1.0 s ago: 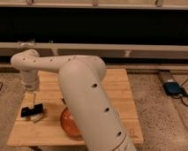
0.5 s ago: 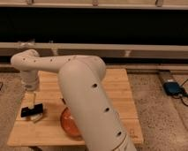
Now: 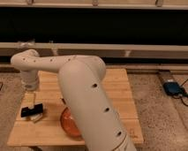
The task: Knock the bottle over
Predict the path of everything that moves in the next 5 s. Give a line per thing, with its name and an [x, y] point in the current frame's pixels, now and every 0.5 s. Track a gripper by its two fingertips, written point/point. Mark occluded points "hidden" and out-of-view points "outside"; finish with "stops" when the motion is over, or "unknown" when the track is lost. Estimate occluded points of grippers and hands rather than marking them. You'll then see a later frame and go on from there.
white patterned bottle: hidden hidden hidden hidden hidden hidden hidden hidden [77, 82] [77, 82] [79, 85]
robot's right gripper: [30, 109]/[35, 93] [30, 109]/[35, 93] [30, 109]/[35, 93] [30, 109]/[35, 93] [36, 102]/[40, 87] [50, 92]/[54, 78] [57, 91]/[63, 76] [63, 88]/[70, 74] [65, 86]/[72, 72] [68, 87]/[76, 73] [68, 89]/[77, 75]

